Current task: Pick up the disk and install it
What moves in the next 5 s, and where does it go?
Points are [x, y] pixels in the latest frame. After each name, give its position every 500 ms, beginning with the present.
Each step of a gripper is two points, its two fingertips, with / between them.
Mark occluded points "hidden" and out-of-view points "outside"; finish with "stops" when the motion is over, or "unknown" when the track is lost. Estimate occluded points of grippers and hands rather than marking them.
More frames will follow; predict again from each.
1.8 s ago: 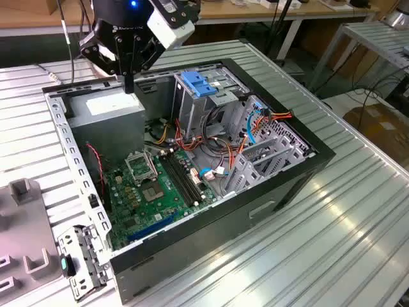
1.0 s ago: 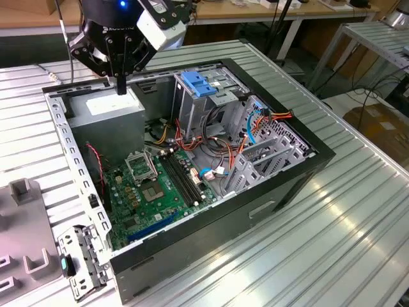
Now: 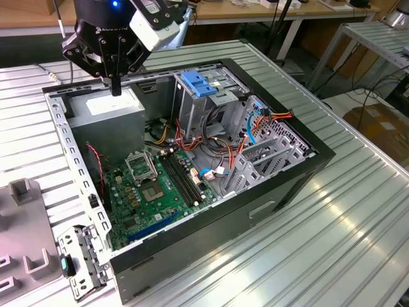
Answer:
gripper: [117, 94]/[117, 94] [113, 95]/[113, 95] [111, 95]/[110, 95] [107, 96]/[107, 96] [104, 97]/[104, 97] [101, 97]/[100, 97] [97, 98]/[96, 98] [90, 100]/[90, 100] [86, 100]/[86, 101] [80, 102]/[79, 102] [74, 103]/[74, 103]

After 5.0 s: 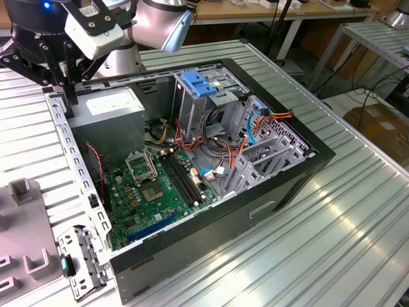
gripper: [74, 103]/[74, 103] [71, 104]/[70, 104] [66, 105]/[66, 105] [61, 106]/[60, 106] [56, 107]/[55, 107] [48, 109]/[47, 109] [42, 110]/[42, 110] [35, 112]/[34, 112] [28, 113]/[27, 113] [23, 114]/[22, 114] [17, 116]/[16, 116]

